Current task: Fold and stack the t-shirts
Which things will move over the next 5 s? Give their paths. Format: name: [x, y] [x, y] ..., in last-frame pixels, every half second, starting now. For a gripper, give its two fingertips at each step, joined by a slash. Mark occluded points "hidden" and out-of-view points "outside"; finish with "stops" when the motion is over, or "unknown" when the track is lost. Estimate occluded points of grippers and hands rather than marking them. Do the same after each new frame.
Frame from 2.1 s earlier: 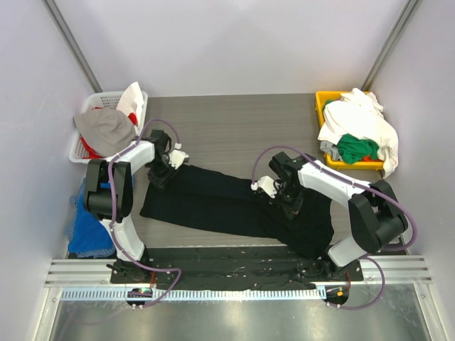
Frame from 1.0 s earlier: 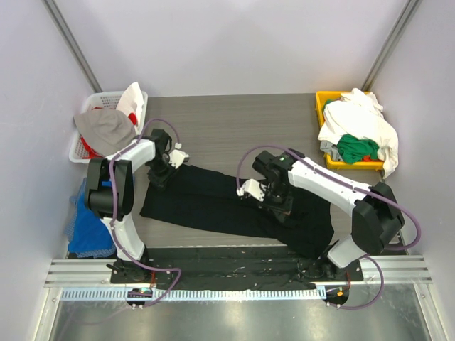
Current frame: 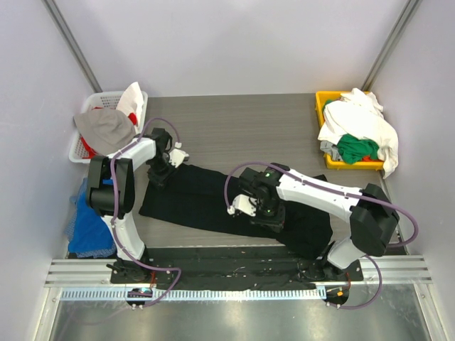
robot's left gripper: [160, 189]/[162, 191] [160, 189]/[162, 191] [160, 189]/[162, 191] [160, 190]/[162, 191] [160, 190]/[162, 191] [159, 189]/[160, 190] [158, 189]/[160, 190] [158, 189]/[160, 190] [160, 188]/[163, 191] [167, 168]/[173, 173] [205, 174]/[213, 187]
robot's right gripper: [278, 231]/[278, 227] [281, 218]/[283, 209] [282, 220]/[284, 211] [282, 218]/[282, 216] [274, 216]/[274, 216] [267, 224]/[267, 224] [266, 238]/[267, 235] [273, 224]/[273, 219] [272, 217]/[273, 212] [279, 197]/[283, 186] [287, 192]/[296, 181]

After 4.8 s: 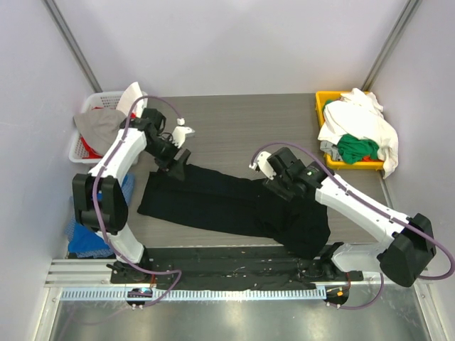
black t-shirt: [244, 206] [243, 204] [241, 203] [239, 197] [236, 187] [237, 182] stops
robot's left gripper: [175, 170]/[185, 179] [226, 180]/[235, 193] [219, 175]/[231, 189] [201, 163]/[216, 176] [210, 152]/[226, 163] [236, 164]/[250, 175] [246, 161]/[262, 174] [245, 164]/[261, 178] stops
robot's right gripper: [285, 191]/[293, 179] [287, 197]/[295, 186] [289, 207]/[295, 196] [286, 194]/[292, 184] [284, 170]/[290, 161] [291, 163]/[301, 153] [300, 177]/[310, 168] [298, 180]/[308, 171] [295, 182]/[304, 174] [295, 184]/[299, 180] [298, 185]/[298, 185]

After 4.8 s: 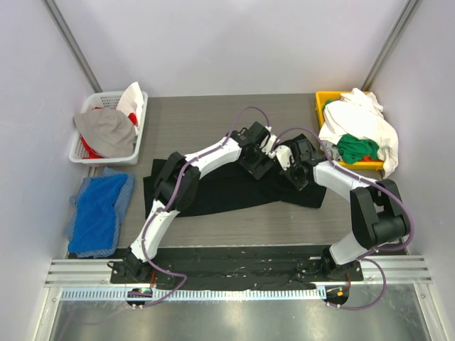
black t-shirt: [239, 180] [239, 180] [239, 180] [239, 180] [239, 180] [239, 180] [239, 180] [238, 178] [236, 175] [230, 171] [234, 174]
robot's left gripper: [245, 164]/[260, 178] [245, 164]/[260, 178] [245, 164]/[260, 179] [244, 164]/[259, 179] [228, 136]/[246, 153] [188, 161]/[204, 179] [174, 165]/[188, 185] [168, 164]/[180, 183] [168, 163]/[179, 182] [190, 175]/[196, 197] [214, 181]/[215, 204]
robot's right gripper: [296, 184]/[296, 184] [302, 189]/[302, 189] [306, 203]/[307, 202] [306, 198]/[309, 193] [302, 183]/[312, 174] [302, 182]/[313, 173] [297, 181]/[308, 172] [291, 177]/[300, 169] [285, 161]/[294, 153] [275, 134]/[284, 127] [269, 125]/[278, 118]

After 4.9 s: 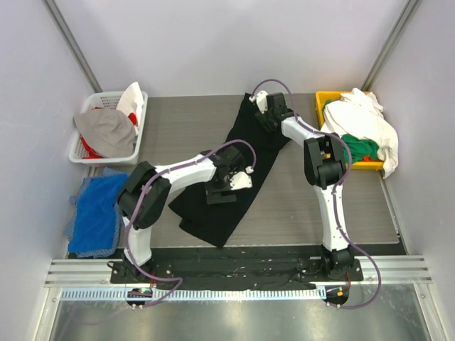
black t-shirt: [232, 174] [244, 172] [252, 170] [250, 170] stops
robot's left gripper: [209, 180]/[212, 202] [239, 187]/[239, 209] [247, 182]/[248, 203] [240, 178]/[246, 200] [232, 186]/[237, 209] [232, 171]/[241, 195] [204, 174]/[215, 197] [200, 200]/[209, 224] [205, 210]/[212, 233] [201, 209]/[210, 231] [201, 210]/[209, 231]
robot's right gripper: [270, 126]/[279, 119] [262, 121]/[271, 114] [255, 118]/[263, 110] [256, 116]/[264, 108] [257, 117]/[265, 108] [260, 119]/[273, 106] [282, 135]/[297, 122] [271, 206]/[278, 188] [265, 227]/[268, 210] [267, 249]/[265, 231] [267, 247]/[266, 232]

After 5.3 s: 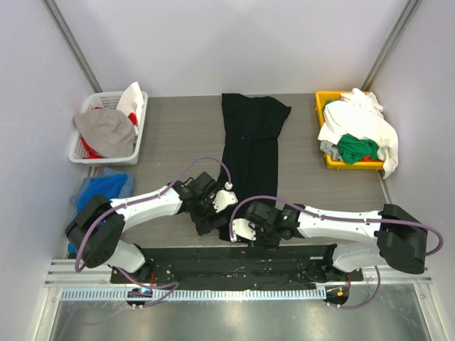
black t-shirt: [248, 169] [248, 169] [248, 169] [248, 169] [248, 168] [248, 160] [249, 151] [250, 146] [251, 142] stops
robot's left gripper: [201, 210]/[209, 232] [203, 209]/[211, 231] [208, 212]/[213, 224] [210, 220]/[210, 220] [210, 217]/[211, 217] [214, 206]/[214, 206] [220, 178]/[220, 178] [229, 160]/[229, 160] [228, 148]/[228, 148] [226, 141]/[227, 142] [224, 130]/[231, 138]
robot's right gripper: [266, 246]/[264, 232] [263, 242]/[262, 232] [263, 239]/[263, 235] [265, 239]/[265, 239] [264, 233]/[264, 233] [265, 213]/[265, 213] [273, 189]/[273, 189] [276, 168]/[276, 168] [274, 154]/[274, 154] [270, 148]/[270, 148] [269, 148]/[272, 140]

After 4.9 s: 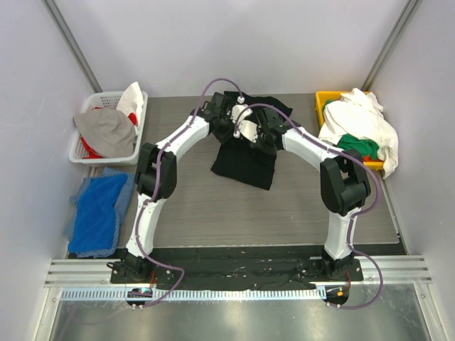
robot's left gripper: [224, 133]/[230, 140] [221, 121]/[231, 132] [218, 136]/[228, 148] [226, 140]/[235, 151] [225, 133]/[235, 145] [221, 117]/[232, 128] [212, 131]/[223, 143] [214, 155]/[225, 167] [217, 164]/[226, 175] [217, 163]/[226, 174] [220, 168]/[223, 173]
robot's right gripper: [269, 149]/[271, 143] [270, 142]/[274, 135] [272, 149]/[276, 141] [270, 154]/[275, 147] [271, 157]/[275, 150] [270, 160]/[274, 152] [262, 175]/[267, 163] [263, 189]/[268, 175] [265, 193]/[270, 179] [266, 192]/[270, 180] [268, 186]/[268, 185]

